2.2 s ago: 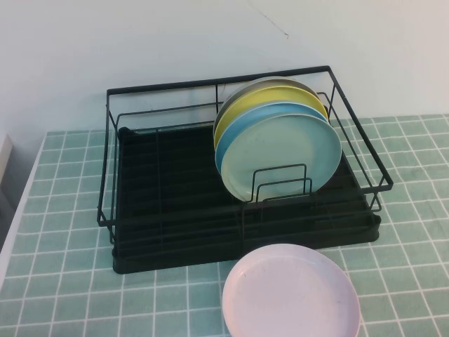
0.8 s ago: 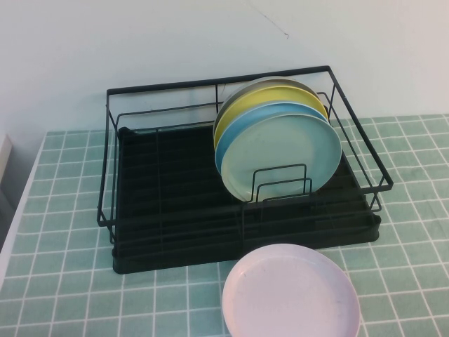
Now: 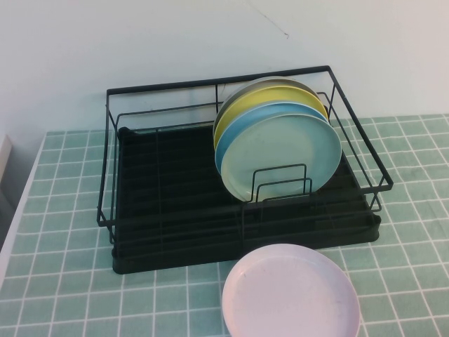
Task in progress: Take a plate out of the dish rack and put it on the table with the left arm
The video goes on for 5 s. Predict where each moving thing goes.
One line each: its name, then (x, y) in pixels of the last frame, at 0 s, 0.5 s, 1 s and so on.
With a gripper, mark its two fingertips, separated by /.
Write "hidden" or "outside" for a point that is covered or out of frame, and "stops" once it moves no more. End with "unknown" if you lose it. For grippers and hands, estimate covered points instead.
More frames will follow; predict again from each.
pale green plate: (281, 158) (281, 158) (281, 158) (281, 158) (281, 158) (281, 158) (281, 158) (285, 160) (286, 128) (301, 145) (292, 250)
robot's left gripper: outside outside outside (84, 165)/(84, 165) (174, 122)/(188, 134) (213, 154)/(226, 170) (230, 139)/(244, 152) (246, 148)/(254, 155) (244, 119)/(248, 123) (224, 139)/(231, 142) (240, 273)/(246, 273)

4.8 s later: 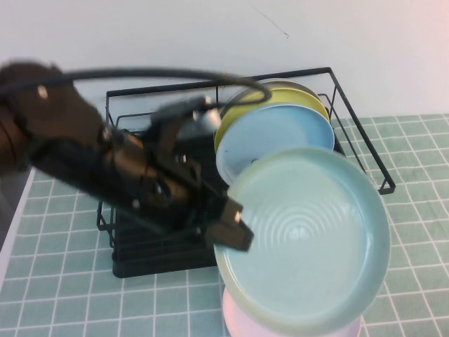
pale green plate: (302, 241) (277, 263) (287, 281) (295, 295) stops
robot's left gripper: (237, 238)/(244, 239) (228, 282)/(234, 281) (231, 299)/(236, 298) (231, 297)/(251, 293) (208, 220)/(225, 219) (152, 174)/(152, 174) (158, 237)/(158, 237) (161, 258)/(161, 258) (53, 279)/(54, 279) (8, 280)/(8, 280) outside

